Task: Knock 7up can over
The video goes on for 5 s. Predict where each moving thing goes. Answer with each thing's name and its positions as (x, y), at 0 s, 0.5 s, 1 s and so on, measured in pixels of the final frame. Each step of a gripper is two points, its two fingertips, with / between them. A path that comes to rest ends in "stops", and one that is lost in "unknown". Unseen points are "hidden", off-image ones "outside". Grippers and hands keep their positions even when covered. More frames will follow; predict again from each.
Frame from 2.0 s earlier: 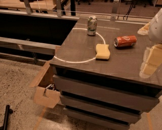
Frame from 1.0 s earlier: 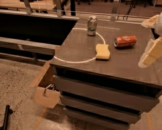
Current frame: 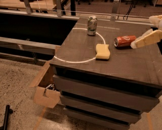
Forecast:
robot gripper with yellow fingers: (132, 45)/(150, 19) (130, 44)/(149, 18) (129, 42)/(148, 18) (119, 37)/(140, 16) (110, 31)/(132, 14) (101, 29)/(123, 14) (93, 27)/(112, 16) (89, 28)/(108, 17) (86, 29)/(104, 17) (85, 28)/(99, 18) (86, 25)/(93, 20)

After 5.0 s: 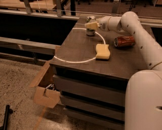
green and silver 7up can: (91, 26) (90, 26) (94, 23) (101, 20) (108, 20) (111, 21) (111, 24) (108, 22) (103, 24) (103, 28) (105, 31)
robot gripper with yellow fingers: (86, 25)/(93, 20) (85, 25)/(91, 21) (89, 23)/(95, 18) (96, 21)/(102, 14) (103, 23)/(109, 12) (109, 26)/(111, 13) (111, 30)/(108, 16) (108, 29)/(104, 15) (103, 31)/(98, 17) (105, 35)/(98, 23) (106, 38)/(99, 27)

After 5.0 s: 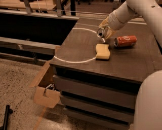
green and silver 7up can: (105, 31) (106, 33) (106, 34) (106, 35) (106, 36) (106, 36) (106, 37) (107, 37) stops
robot gripper with yellow fingers: (106, 38)/(99, 27) (107, 39)/(100, 28) (107, 41)/(100, 30) (107, 42)/(100, 31) (107, 42)/(99, 32) (107, 43)/(99, 33) (108, 43)/(99, 33) (112, 48)/(96, 28) (115, 49)/(96, 25) (116, 47)/(99, 22) (120, 43)/(109, 14)

